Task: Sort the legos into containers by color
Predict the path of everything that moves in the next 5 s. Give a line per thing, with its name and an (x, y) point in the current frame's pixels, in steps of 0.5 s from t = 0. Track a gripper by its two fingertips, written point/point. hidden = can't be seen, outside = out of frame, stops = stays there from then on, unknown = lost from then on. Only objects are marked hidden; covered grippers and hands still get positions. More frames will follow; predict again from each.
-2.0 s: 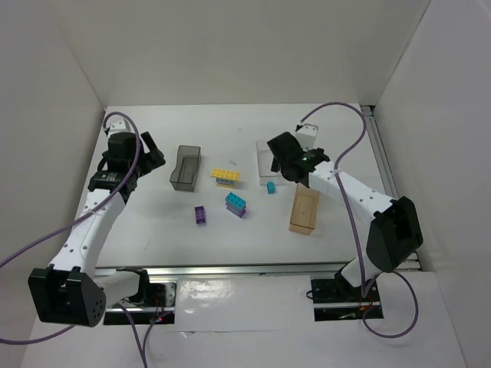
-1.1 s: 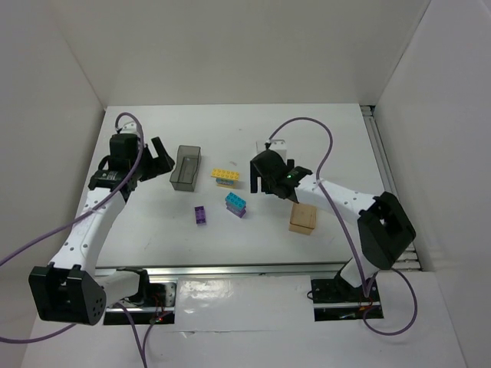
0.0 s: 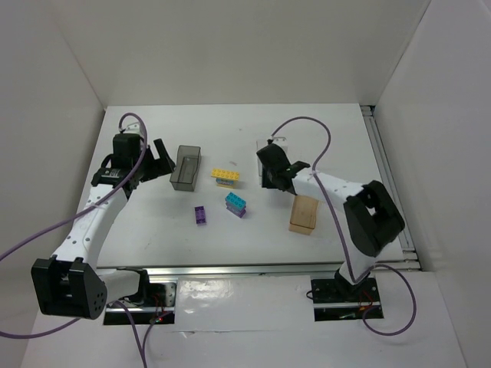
purple rectangular brick: (200, 215) (200, 215) (200, 215) (199, 214) (198, 211) (193, 195) (188, 179) (186, 170) stops
long teal brick: (236, 201) (236, 201) (236, 201) (236, 201) (236, 201) (236, 201) (236, 201) (236, 200) (240, 194) (246, 184) (244, 185)
rounded purple brick with flower print: (235, 207) (235, 207) (235, 207) (235, 207) (235, 207) (235, 207) (235, 207) (235, 206) (238, 200) (240, 191) (238, 193)
purple curved brick: (236, 212) (236, 212) (236, 212) (236, 212) (236, 212) (236, 212) (236, 212) (236, 211) (237, 205) (236, 196) (231, 199)
robot's left gripper: (146, 172)/(171, 165) (149, 182)/(173, 173) (173, 196)/(196, 192) (190, 207)/(211, 204) (197, 217)/(202, 215) (182, 164)/(188, 163) (173, 168)/(195, 164) (172, 150)/(196, 147) (176, 158)/(198, 157) (214, 171)/(223, 178) (231, 183)/(233, 192)
robot's right gripper: (267, 181)/(273, 181) (267, 154)/(274, 154) (261, 149)/(279, 151) (255, 168)/(279, 168) (260, 170)/(284, 170) (263, 168)/(287, 168) (247, 183)/(270, 176) (229, 208)/(246, 194) (232, 202)/(239, 197) (244, 182)/(250, 178) (241, 187)/(244, 183)

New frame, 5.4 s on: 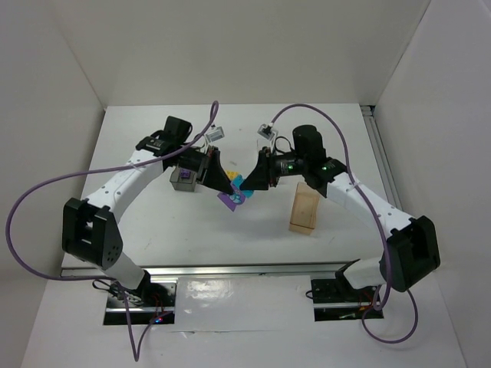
long teal brick: (243, 186) (260, 168) (272, 159) (273, 173) (273, 173) (273, 173) (273, 173) (273, 173) (273, 173) hidden hidden
rounded purple brick with flower print: (236, 195) (227, 182) (220, 168) (217, 161) (223, 157) (225, 156) (221, 147) (189, 151) (186, 166) (188, 166) (187, 170)
purple curved brick: (227, 202) (220, 190) (214, 177) (213, 170) (218, 167) (219, 166) (215, 177) (235, 167) (226, 157) (194, 151) (189, 161)
robot's left gripper: (233, 188)/(233, 188) (223, 184)/(223, 184) (211, 163)/(211, 163) (207, 160)/(207, 160) (216, 157)/(216, 157) (219, 156)/(219, 156) (215, 147)/(215, 147) (178, 149)/(178, 149) (168, 165)/(188, 158) (131, 140)/(153, 129) (136, 151)/(157, 141)
robot's right gripper: (240, 185)/(243, 182) (263, 165)/(269, 164) (263, 156)/(281, 159) (255, 150)/(274, 151) (225, 173)/(237, 170) (221, 168)/(226, 167) (215, 179)/(221, 177) (236, 169)/(244, 169) (224, 161)/(232, 161) (190, 152)/(198, 151) (190, 161)/(208, 158)

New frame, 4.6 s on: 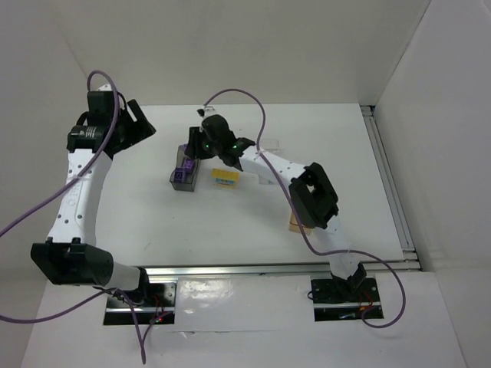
purple curved brick: (189, 150) (189, 161) (189, 161) (189, 161) (189, 161) hidden (189, 161) stops
long yellow brick: (225, 175) (225, 175) (225, 175) (227, 174) (242, 173) (248, 168) (247, 168) (258, 171) (293, 179) (306, 195) (303, 213)
rounded teal printed brick: (225, 181) (225, 181) (225, 181) (225, 180) (237, 180) (240, 174) (240, 175) (241, 172) (241, 161) (243, 152) (247, 150)
yellow curved brick: (226, 186) (226, 186) (226, 185) (226, 184) (233, 186) (232, 182) (231, 183) (231, 180) (233, 169) (234, 161) (239, 159)
robot's left gripper: (129, 142)/(152, 130) (140, 152)/(160, 143) (154, 159)/(173, 153) (152, 159)/(172, 153) (172, 157)/(190, 154) (216, 167)/(222, 172) (235, 170)/(238, 175) (237, 170)/(239, 171) (234, 160)/(237, 160) (236, 149)/(240, 149) (243, 147)/(246, 148)
robot's right gripper: (186, 153)/(196, 151) (198, 162)/(213, 159) (213, 175)/(231, 161) (223, 177)/(229, 170) (239, 173)/(245, 169) (243, 169)/(245, 166) (243, 169)/(245, 166) (253, 163)/(257, 161) (297, 172)/(305, 175) (306, 189)/(314, 193) (286, 182)/(304, 187)

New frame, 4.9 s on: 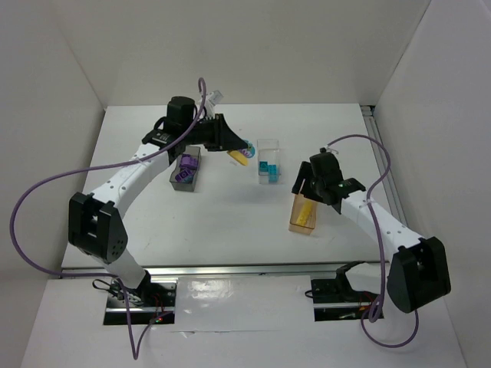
rounded teal printed brick: (245, 149) (250, 157) (252, 162) (249, 164) (249, 163) (249, 163) (251, 162) (264, 156) (272, 162) hidden hidden
yellow curved brick: (238, 157) (241, 165) (241, 169) (239, 171) (239, 170) (239, 170) (241, 171) (239, 176) (252, 183) (287, 201) (304, 209)
robot's left gripper: (240, 146)/(243, 146) (249, 157)/(251, 158) (249, 158)/(250, 158) (244, 157)/(249, 159) (237, 155)/(243, 157) (239, 162)/(239, 162) (237, 161)/(237, 161) (231, 163)/(231, 163) (243, 176)/(243, 176) (294, 191)/(294, 191) (288, 187)/(304, 191)
robot's right gripper: (294, 188)/(311, 194) (254, 160)/(268, 158) (249, 162)/(253, 160) (251, 165)/(254, 164) (251, 163)/(255, 163) (252, 163)/(256, 163) (256, 160)/(260, 160) (269, 156)/(276, 157) (265, 148)/(285, 151) (332, 149)/(353, 164) (342, 163)/(364, 181)

